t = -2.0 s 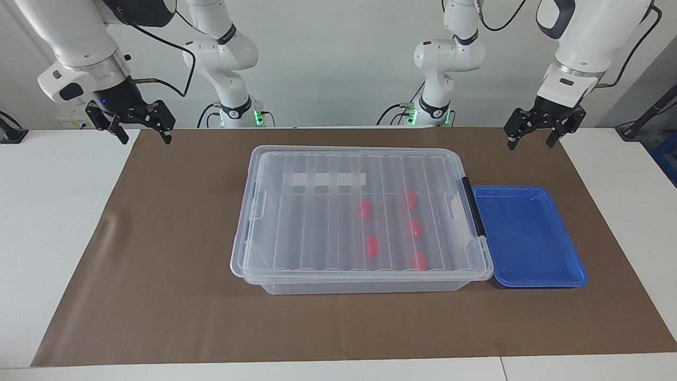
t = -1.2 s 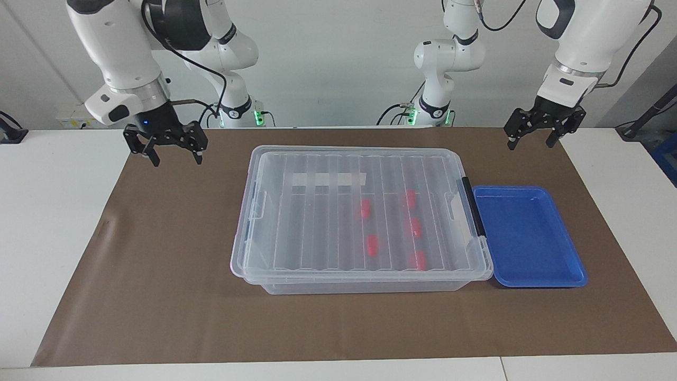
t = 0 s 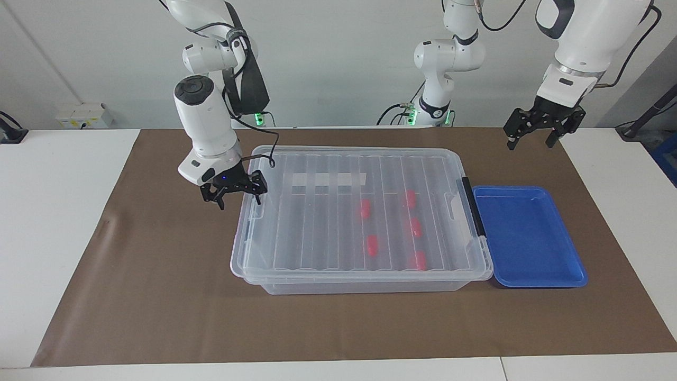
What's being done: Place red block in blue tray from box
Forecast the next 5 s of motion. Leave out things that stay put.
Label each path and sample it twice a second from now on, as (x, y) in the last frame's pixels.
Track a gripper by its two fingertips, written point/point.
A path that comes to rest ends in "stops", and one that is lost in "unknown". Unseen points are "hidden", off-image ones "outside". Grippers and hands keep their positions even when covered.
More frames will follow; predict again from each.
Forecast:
clear plastic box lid: (359, 212) (354, 212) (344, 212) (338, 212) (325, 212) (317, 212) (309, 212) (300, 212) (294, 212) (288, 212) (286, 212)
robot's left gripper: (514, 147)/(550, 144) (513, 147)/(548, 144) (509, 152)/(539, 146) (504, 150)/(531, 141) (505, 153)/(524, 138) (514, 162)/(520, 143) (499, 172)/(505, 154) (455, 186)/(468, 167) (449, 200)/(460, 181) (441, 211)/(453, 193) (430, 217)/(443, 200)
robot's right gripper: (224, 207)/(257, 203) (217, 208)/(250, 204) (205, 209)/(238, 207) (196, 209)/(230, 208) (184, 207)/(218, 207) (177, 206)/(211, 206) (170, 204)/(204, 206) (162, 203)/(195, 205) (156, 202)/(190, 204) (150, 200)/(184, 203) (149, 200)/(183, 202)

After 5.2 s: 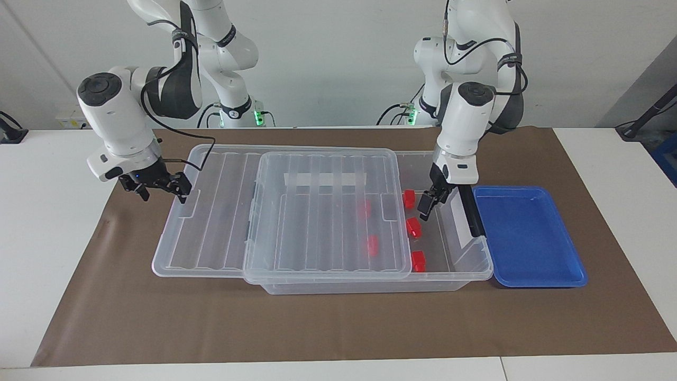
robot's left gripper: (426, 219)/(442, 203) (422, 221)/(442, 207) (422, 222)/(442, 208) (420, 228)/(440, 214) (416, 234)/(435, 220) (412, 235)/(433, 222) (408, 233)/(430, 221) (404, 231)/(427, 219) (401, 229)/(424, 218) (404, 229)/(419, 222) (408, 228)/(416, 224)
robot's right gripper: (148, 198)/(182, 201) (134, 175)/(171, 178) (124, 140)/(163, 143) (128, 127)/(167, 129) stops

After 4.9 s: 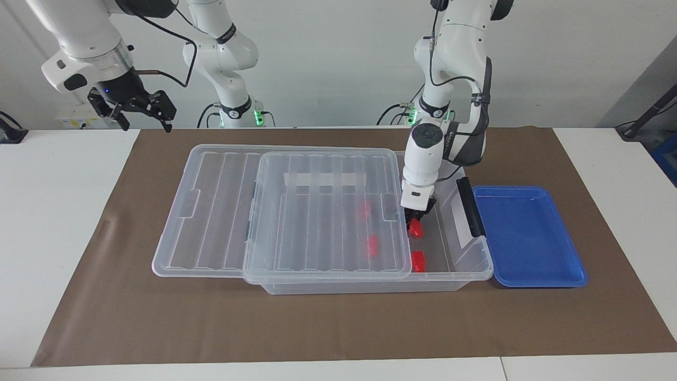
red block: (416, 228) (420, 228) (428, 229) (435, 230) (442, 230) (445, 227) (456, 214) (473, 199) (511, 190) (555, 183) (535, 214)
robot's left gripper: (408, 228)/(416, 224) (412, 229)/(421, 225) (418, 231)/(425, 225) (424, 231)/(430, 225) (432, 233)/(437, 226) (435, 230)/(438, 222) (447, 218)/(450, 209) (454, 205)/(456, 196) (519, 168)/(528, 162) (551, 176)/(562, 174) (528, 210)/(538, 209)
robot's right gripper: (128, 127)/(168, 129) (127, 127)/(167, 129) (127, 127)/(167, 129) (127, 127)/(167, 129) (127, 127)/(166, 129) (127, 127)/(166, 129) (127, 127)/(166, 129) (124, 128)/(163, 131) (130, 166)/(147, 166) (146, 201)/(146, 201) (163, 214)/(163, 214)

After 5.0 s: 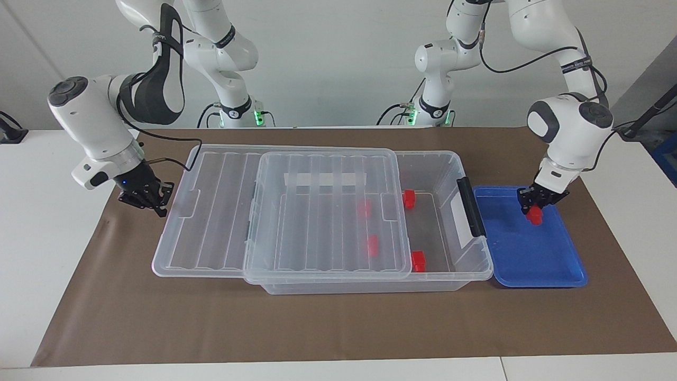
clear plastic box lid: (286, 212) (292, 212) (313, 212) (335, 212) (350, 212) (359, 212) stops
red block: (534, 215) (532, 224) (527, 235) stops
robot's left gripper: (527, 211)/(538, 210) (525, 221)/(535, 220) (520, 233)/(530, 231) (514, 231)/(537, 227) (531, 188)/(561, 184) (527, 137)/(559, 135) (518, 141)/(551, 139) (517, 150)/(550, 149) (520, 151)/(553, 148) (517, 146)/(551, 144) (516, 144)/(551, 142)
robot's right gripper: (163, 214)/(163, 214) (178, 216)/(178, 216) (197, 216)/(197, 216) (219, 214)/(219, 214) (233, 213)/(233, 213) (243, 211)/(243, 211) (243, 211)/(243, 211) (209, 198)/(209, 198) (163, 153)/(185, 154) (130, 129)/(169, 132) (130, 132)/(170, 132)

